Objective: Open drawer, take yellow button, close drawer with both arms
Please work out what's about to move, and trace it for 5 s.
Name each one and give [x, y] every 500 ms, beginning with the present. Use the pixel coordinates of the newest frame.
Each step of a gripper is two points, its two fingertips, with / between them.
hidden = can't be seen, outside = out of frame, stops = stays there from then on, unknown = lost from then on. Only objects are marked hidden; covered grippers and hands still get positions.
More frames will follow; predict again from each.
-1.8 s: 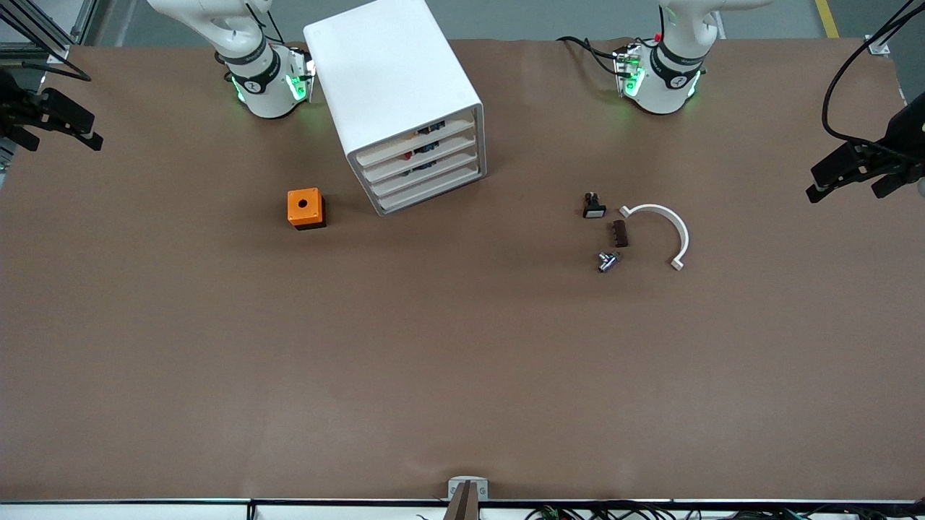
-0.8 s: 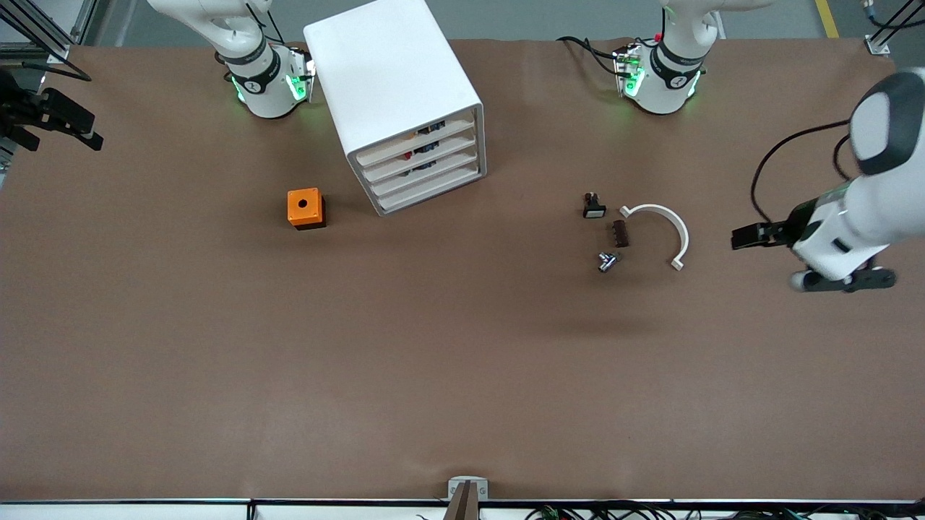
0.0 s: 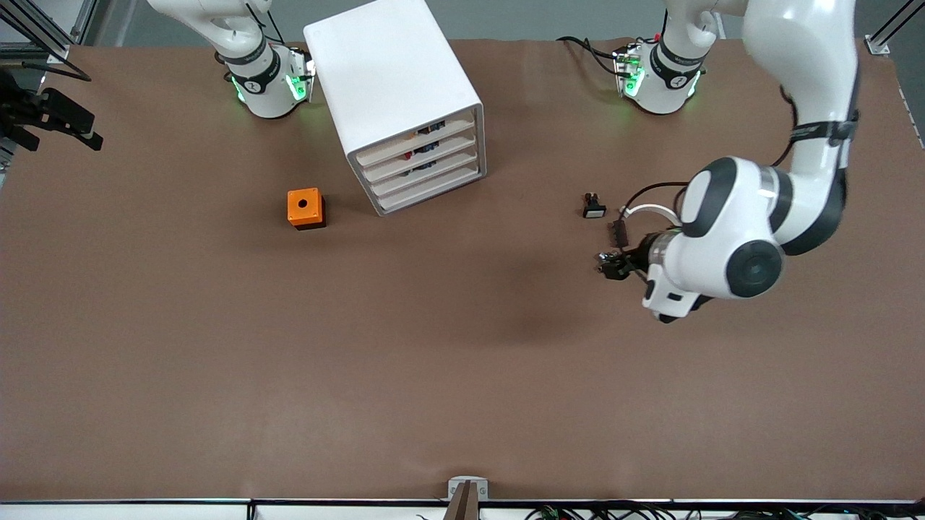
white cabinet drawer: [396, 100] [396, 100] [396, 100] [396, 100] [396, 100] [396, 100] [396, 100] [399, 108] [411, 132] [419, 152] [419, 152]
yellow push button with dark body: [428, 130] [428, 130] [428, 130] [428, 130] [428, 130] [428, 130] [428, 131] [431, 137] [442, 161] [449, 181] [449, 181]
robot's left gripper: [606, 261]/[644, 238] [531, 245]/[552, 208] [492, 214]/[499, 176] [466, 191]/[466, 159] [452, 159]/[452, 139] [456, 134]/[455, 117] [453, 112]/[453, 106] [459, 124]/[459, 122] [473, 154]/[473, 151] [480, 174]/[480, 170] [483, 192]/[486, 171]
robot's right gripper: [43, 148]/[102, 147] [43, 148]/[102, 147] [43, 148]/[102, 147] [43, 148]/[102, 147] [42, 148]/[101, 147] [37, 146]/[96, 146] [31, 155]/[90, 155] [75, 212]/[128, 214] [139, 203]/[186, 224] [291, 186]/[325, 219] [390, 170]/[418, 204]

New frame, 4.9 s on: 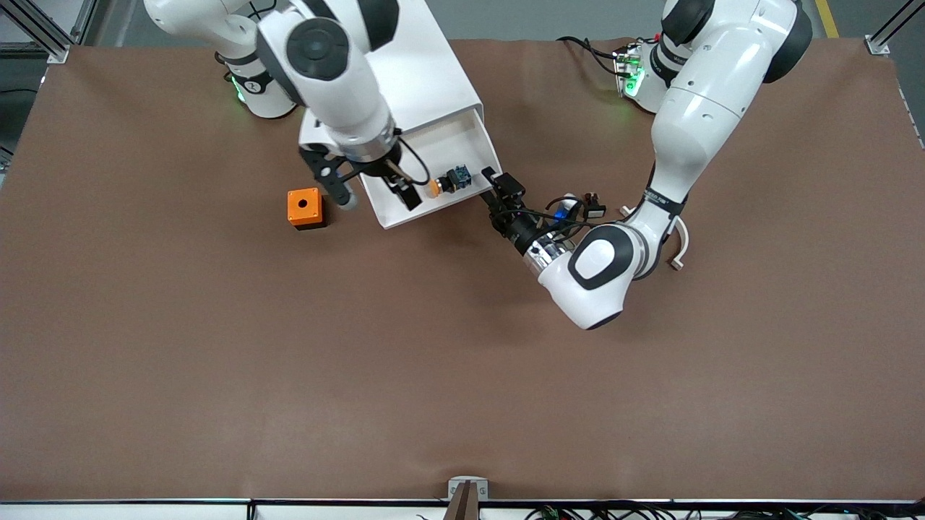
white cabinet drawer: [419, 152] [419, 152] [419, 152] [419, 152] [419, 152] [419, 152] [419, 152] [417, 148] [405, 120] [399, 105] [396, 100]
yellow push button with dark body: [449, 181] [449, 181] [449, 181] [449, 181] [436, 185] [312, 230] [193, 287] [167, 321] [192, 328] [215, 337] [221, 340]
robot's left gripper: [482, 188]/[484, 170] [483, 213]/[502, 178] [488, 247]/[513, 209] [498, 285]/[525, 252] [473, 302]/[504, 276] [457, 274]/[492, 254] [448, 252]/[484, 232] [438, 223]/[474, 203] [424, 193]/[460, 173] [415, 172]/[448, 151] [412, 166]/[444, 142]
robot's right gripper: [382, 171]/[410, 205] [425, 167]/[449, 201] [437, 166]/[458, 198] [446, 175]/[457, 191] [440, 179]/[450, 194] [319, 220]/[335, 232] [194, 284]/[213, 288] [166, 319]/[184, 319] [192, 327]/[208, 327] [215, 337]/[231, 336] [205, 343]/[233, 341]

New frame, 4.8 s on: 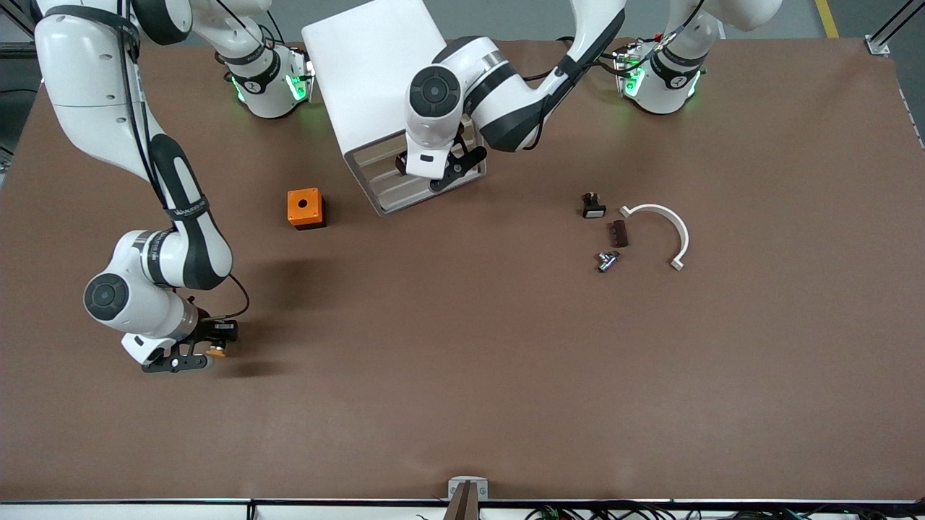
robot's left gripper: [412, 166]/[444, 142] [412, 168]/[443, 142] [421, 199]/[452, 171] [483, 249]/[515, 216] [581, 230]/[621, 203] [668, 210]/[716, 194] [754, 171]/[803, 165] [776, 176]/[829, 171] [784, 201]/[842, 199] stops
robot's right gripper: [216, 339]/[233, 338] [195, 342]/[234, 339] [172, 315]/[214, 312] [117, 262]/[166, 260] [70, 251]/[126, 250] [56, 205]/[115, 203] [20, 168]/[81, 168] [17, 167]/[79, 167] [17, 159]/[77, 160] [25, 149]/[84, 149] [23, 153]/[83, 153]

